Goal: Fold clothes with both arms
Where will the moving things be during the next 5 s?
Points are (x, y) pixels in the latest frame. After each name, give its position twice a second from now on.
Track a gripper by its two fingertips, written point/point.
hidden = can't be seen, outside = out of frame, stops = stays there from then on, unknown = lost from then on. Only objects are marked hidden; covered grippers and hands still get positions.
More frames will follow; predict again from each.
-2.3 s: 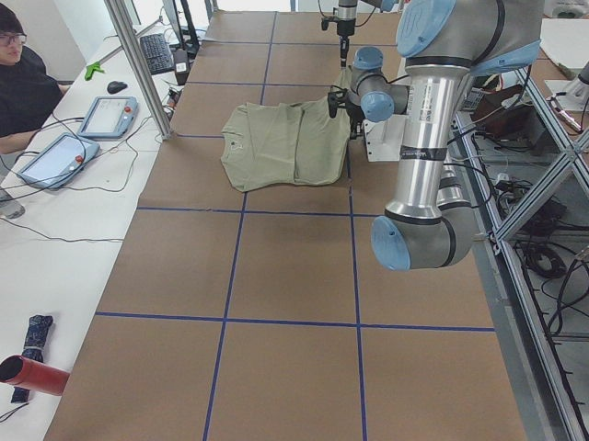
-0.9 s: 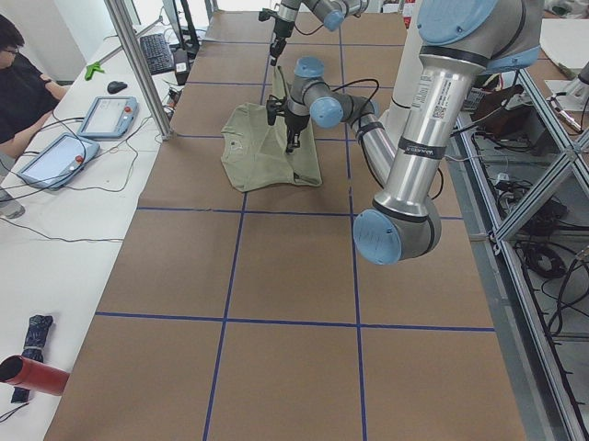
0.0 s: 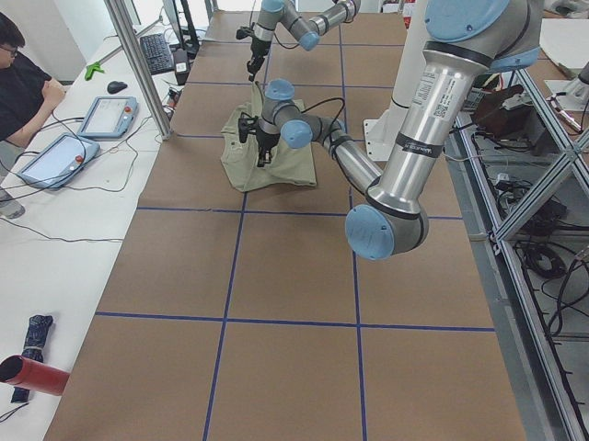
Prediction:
robot's left gripper: (260, 167)/(260, 166) (248, 175)/(248, 175) (244, 181)/(244, 181) (241, 184)/(241, 184) (240, 182)/(240, 182) (240, 182)/(240, 181) (240, 184)/(239, 169) (238, 175)/(237, 157) (242, 161)/(240, 142) (244, 156)/(242, 137) (244, 155)/(243, 136)
robot's right gripper: (251, 82)/(251, 82) (242, 91)/(242, 91) (238, 93)/(238, 93) (233, 93)/(233, 93) (231, 92)/(231, 92) (232, 93)/(232, 93) (229, 95)/(236, 91) (246, 97)/(254, 91) (277, 95)/(282, 89) (284, 102)/(289, 96) (285, 104)/(289, 99)

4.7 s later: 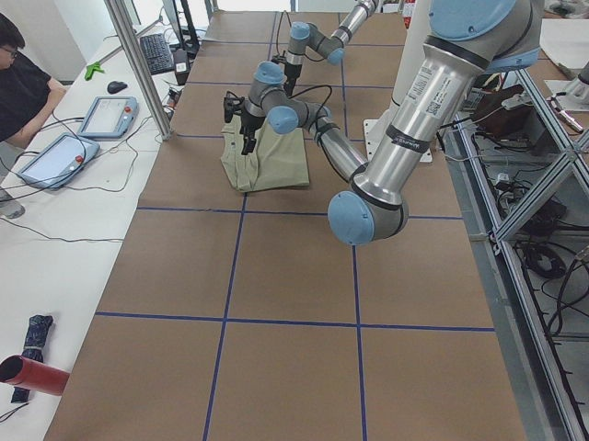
olive green shirt: (266, 146) (266, 146) (266, 146) (266, 146) (266, 146) (274, 136) (284, 127) (299, 118) (306, 114) stops
robot's left gripper: (244, 155)/(242, 136) (244, 155)/(243, 136) (244, 156)/(243, 137) (244, 156)/(242, 137) (244, 153)/(242, 134) (245, 151)/(243, 131) (245, 149)/(244, 130) (246, 147)/(245, 127) (247, 145)/(246, 126) (271, 146)/(268, 127) (315, 146)/(308, 129)
robot's right gripper: (285, 104)/(289, 97) (286, 105)/(290, 99) (288, 107)/(291, 102) (289, 105)/(290, 104) (290, 102)/(291, 102) (301, 91)/(301, 91) (323, 81)/(323, 81) (348, 76)/(348, 75) (352, 71)/(352, 69) (325, 58)/(329, 55) (309, 45)/(313, 45)

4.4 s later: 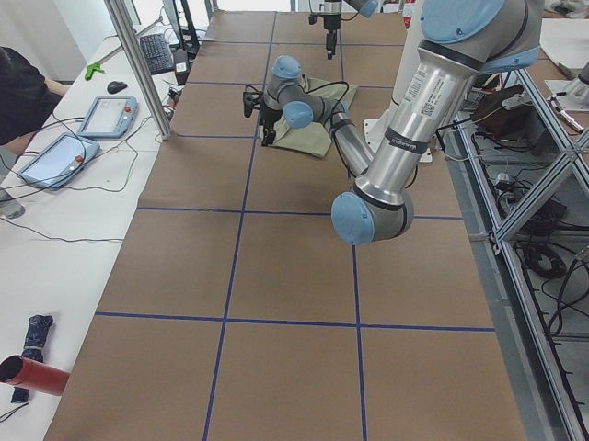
olive green shirt: (306, 115) (306, 115) (306, 115) (306, 115) (306, 115) (306, 115) (305, 115) (303, 116) (300, 118) (292, 125) (284, 132)
robot's left gripper: (264, 146)/(262, 127) (312, 145)/(304, 128) (321, 155)/(313, 139) (321, 158)/(312, 143) (322, 159)/(314, 145) (324, 159)/(316, 146) (321, 157)/(319, 153) (319, 154)/(318, 153) (301, 155)/(301, 154) (272, 159)/(272, 158) (238, 162)/(237, 161)
robot's right gripper: (330, 61)/(333, 57) (310, 46)/(314, 45) stops

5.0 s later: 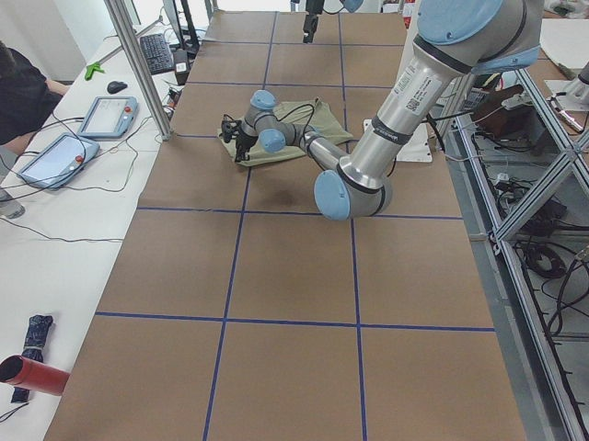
olive green shirt: (284, 132) (274, 135) (264, 137) (260, 138) stops
robot's left gripper: (238, 162)/(237, 161) (212, 152)/(212, 151) (201, 146)/(201, 145) (198, 150)/(200, 137) (206, 156)/(209, 138) (223, 157)/(226, 138) (236, 154)/(239, 135) (240, 157)/(243, 137) stops
robot's right gripper: (306, 45)/(310, 44) (305, 45)/(309, 45) (305, 45)/(309, 45) (304, 46)/(308, 45) (302, 53)/(306, 52) (298, 76)/(300, 69) (298, 104)/(297, 94) (306, 121)/(301, 110) (304, 129)/(299, 119) stops

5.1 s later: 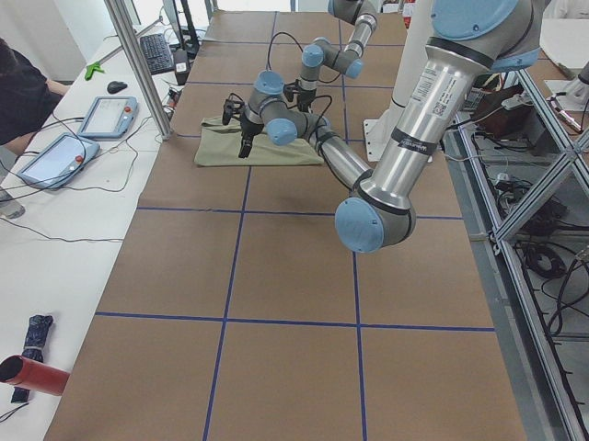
robot's left gripper: (241, 157)/(244, 138) (241, 158)/(244, 139) (241, 157)/(244, 138) (241, 157)/(244, 138) (241, 155)/(244, 136) (243, 142)/(247, 122) (244, 133)/(248, 113) (244, 130)/(249, 110) (244, 127)/(249, 107) stops
robot's right gripper: (303, 125)/(301, 121) (303, 122)/(303, 121) (307, 111)/(307, 110) (312, 105)/(311, 101) (304, 102)/(300, 90) (273, 106)/(271, 94) (244, 114)/(243, 101) (229, 120)/(229, 107) (225, 122)/(225, 118) (223, 123)/(223, 122) (221, 126)/(221, 120)

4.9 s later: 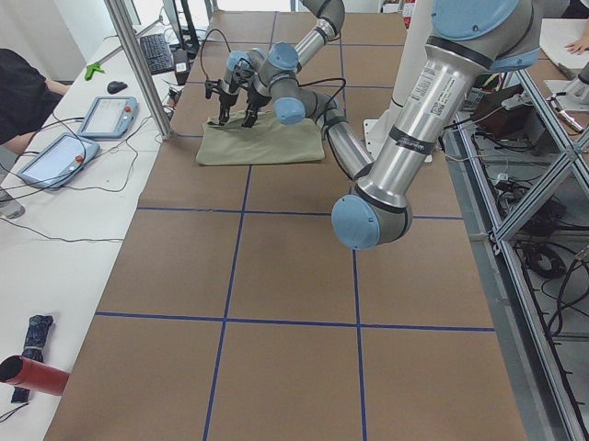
robot's right gripper: (221, 125)/(221, 122) (221, 127)/(221, 119) (222, 127)/(221, 120) (222, 128)/(222, 120) (222, 128)/(221, 121) (223, 129)/(222, 122) (222, 127)/(222, 125) (217, 119)/(217, 119) (215, 107)/(215, 107) (214, 106)/(214, 100) (217, 104)/(215, 91)

